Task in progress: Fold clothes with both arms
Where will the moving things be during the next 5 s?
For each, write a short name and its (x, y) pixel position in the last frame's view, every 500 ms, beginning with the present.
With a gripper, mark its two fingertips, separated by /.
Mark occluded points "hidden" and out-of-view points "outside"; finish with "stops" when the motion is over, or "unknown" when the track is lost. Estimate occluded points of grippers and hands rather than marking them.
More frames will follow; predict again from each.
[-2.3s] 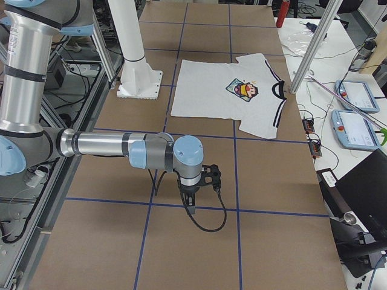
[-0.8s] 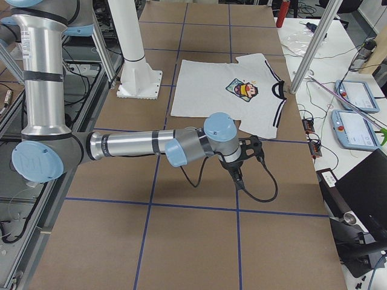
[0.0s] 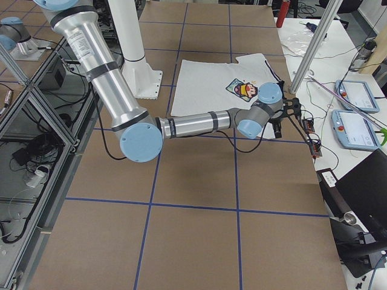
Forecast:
robot's right gripper: (277, 117)/(279, 134) (275, 120)/(276, 135) (271, 129)/(272, 142) (273, 130)/(273, 141) (274, 135)/(274, 136) (276, 133)/(276, 134) (277, 118)/(277, 118) (275, 109)/(275, 109) (275, 103)/(275, 103) (275, 104)/(275, 104) (274, 98)/(270, 104)

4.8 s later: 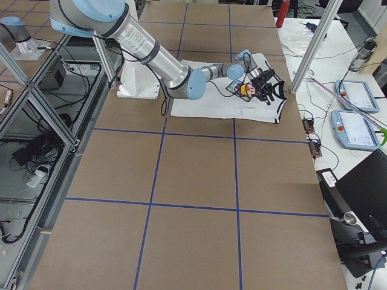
robot's left gripper: outside outside outside/(238, 1) (254, 26)/(256, 28) (262, 43)/(264, 45) (264, 47)/(266, 50) (260, 53)/(262, 55) (259, 55)/(260, 57) (259, 55)/(259, 56) (261, 53)/(261, 53) (265, 55)/(265, 55)
robot's right gripper: (273, 102)/(271, 105) (277, 92)/(275, 102) (277, 93)/(279, 106) (271, 101)/(274, 116) (269, 104)/(272, 119) (269, 105)/(271, 120) stops

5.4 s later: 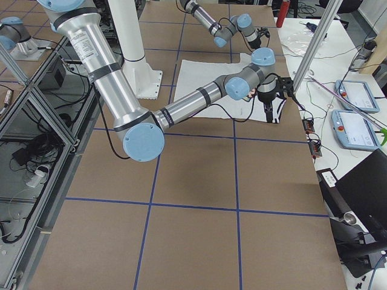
robot's left gripper: (262, 64)/(262, 65) (263, 68)/(263, 68) (263, 69)/(264, 70) (254, 64)/(256, 70) (232, 48)/(232, 52) (202, 51)/(203, 54) (189, 58)/(190, 60) (188, 59)/(190, 61) (188, 59)/(189, 61) (185, 60)/(186, 62) (185, 60)/(186, 63)
robot's right gripper: (267, 108)/(269, 123) (266, 109)/(269, 123) (265, 108)/(267, 122) (258, 100)/(259, 115) (226, 90)/(222, 105) (195, 89)/(188, 102) (182, 88)/(175, 101) (179, 90)/(172, 103) stops

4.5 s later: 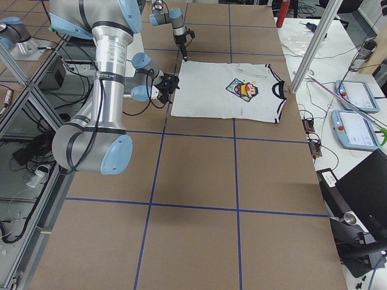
robot's right gripper: (179, 90)/(172, 103) (179, 90)/(172, 103) (178, 90)/(171, 103) (178, 90)/(171, 103) (178, 91)/(171, 104) (179, 93)/(171, 106) (179, 99)/(171, 109) (177, 108)/(169, 117) stops

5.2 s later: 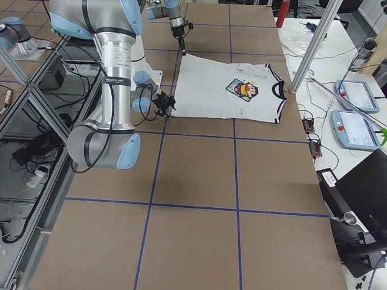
white printed t-shirt: (227, 90) (227, 90) (227, 90) (225, 88) (214, 84) (218, 86) (224, 88) (227, 89) (229, 90) stops
robot's left gripper: (185, 56)/(185, 56) (185, 56)/(185, 56) (185, 56)/(185, 56) (184, 52)/(184, 52) (176, 30)/(176, 30) (190, 40)/(190, 40) (216, 43)/(216, 43) (236, 53)/(236, 53) (245, 57)/(245, 57) (246, 58)/(246, 59) (247, 54)/(247, 56)
robot's right gripper: (175, 110)/(169, 117) (175, 111)/(170, 117) (174, 112)/(174, 113) (174, 105)/(174, 105) (168, 82)/(168, 82) (187, 78)/(187, 78) (216, 85)/(216, 85) (238, 98)/(238, 98) (245, 108)/(245, 108) (247, 114)/(247, 115) (250, 108)/(246, 116)

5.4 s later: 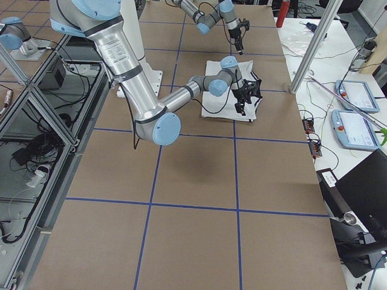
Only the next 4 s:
robot's left gripper: (240, 49)/(239, 54) (219, 59)/(218, 63) (211, 63)/(210, 67) (208, 62)/(208, 64) (208, 63)/(208, 64) (208, 63)/(208, 64) (208, 63)/(208, 64) (208, 63)/(208, 63) (221, 53)/(221, 53)

